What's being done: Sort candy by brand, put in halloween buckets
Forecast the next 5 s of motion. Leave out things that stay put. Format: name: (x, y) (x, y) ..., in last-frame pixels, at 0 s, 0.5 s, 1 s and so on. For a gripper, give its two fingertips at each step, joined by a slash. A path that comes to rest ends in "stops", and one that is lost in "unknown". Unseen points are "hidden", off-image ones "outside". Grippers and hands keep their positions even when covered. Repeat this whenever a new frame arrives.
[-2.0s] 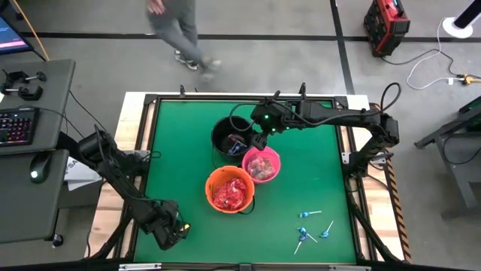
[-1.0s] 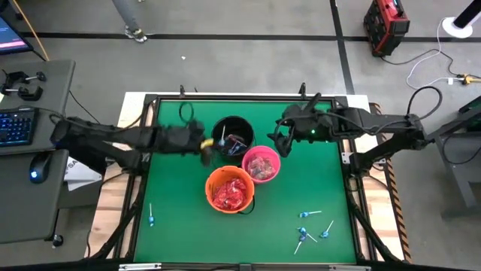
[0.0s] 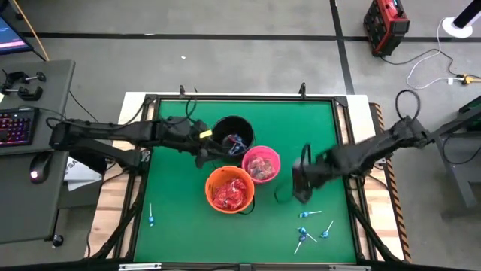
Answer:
blue lollipop: (309, 214) hidden hidden hidden hidden (235, 133) (232, 137) (230, 140) stops
robot's left gripper: (221, 148)/(224, 155) (218, 141)/(222, 148) (218, 140)/(223, 146) (202, 120)/(204, 125) (190, 130)/(193, 134) (194, 145)/(196, 151) (191, 151)/(194, 158) (159, 199)/(169, 204) (149, 210)/(160, 215) (147, 220)/(159, 222) (158, 223)/(166, 225)
robot's right gripper: (298, 191)/(307, 181) (303, 219)/(307, 206) (305, 217)/(306, 205) (309, 205)/(309, 203) (267, 157)/(268, 154) (231, 131)/(233, 128) (230, 127)/(237, 118) (252, 130)/(260, 119) stops

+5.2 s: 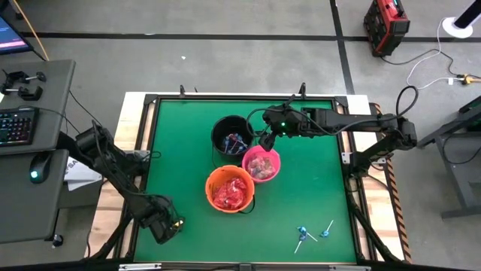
blue lollipop: hidden hidden (210, 160) (236, 139) stops
blue lollipop: (326, 231) (326, 231) (326, 231) (326, 231) (326, 231) (326, 231) (326, 231) hidden hidden hidden (229, 145)
robot's left gripper: (165, 225)/(167, 225) (179, 208)/(179, 208) (215, 148)/(215, 148) (236, 132)/(238, 135) (223, 136)/(226, 143) (219, 141)/(222, 149) (219, 142)/(222, 150) (217, 141)/(221, 148) (217, 136)/(221, 143) (220, 151)/(223, 157) (215, 161)/(214, 170)
robot's right gripper: (256, 133)/(264, 121) (258, 130)/(266, 119) (268, 127)/(275, 116) (268, 142)/(275, 132) (297, 191)/(306, 182) (317, 229)/(332, 223) (320, 230)/(335, 230) (324, 228)/(327, 228) (316, 203)/(316, 203) (256, 155)/(256, 155) (238, 136)/(239, 135)

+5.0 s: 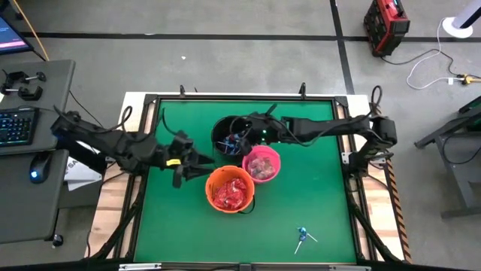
blue lollipop: (306, 233) (306, 233) (306, 233) (306, 233) hidden hidden (236, 139) (232, 140) stops
robot's left gripper: (215, 161)/(214, 170) (214, 159)/(213, 167) (214, 146)/(216, 155) stops
robot's right gripper: (238, 136)/(239, 135) (242, 142)/(248, 134) (296, 217)/(305, 208) (299, 233)/(309, 225) (307, 225)/(308, 224) (295, 184)/(295, 184) (243, 126)/(243, 126) (236, 126)/(243, 122) (285, 206)/(297, 203) (298, 242)/(312, 242) (303, 240)/(308, 240)

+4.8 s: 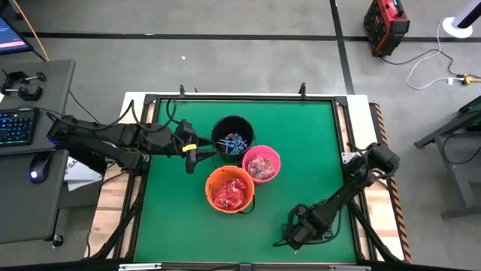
blue lollipop: (301, 242) hidden hidden hidden (234, 136) stops
robot's left gripper: (214, 143)/(216, 152) (214, 143)/(216, 152) (214, 139)/(217, 147) (213, 145)/(215, 154) (198, 127)/(200, 133) (191, 135)/(191, 135) (191, 140)/(191, 140) (191, 140)/(191, 140) (191, 140)/(191, 140) (187, 140)/(187, 140) (189, 146)/(189, 146)
robot's right gripper: (297, 238)/(310, 239) (303, 234)/(304, 234) (266, 168)/(266, 168) (236, 132)/(237, 131) (238, 129)/(244, 125) (275, 139)/(275, 139) (292, 161)/(292, 161) (295, 158)/(295, 158) (296, 164)/(296, 164) (298, 162)/(298, 162) (303, 155)/(303, 155)

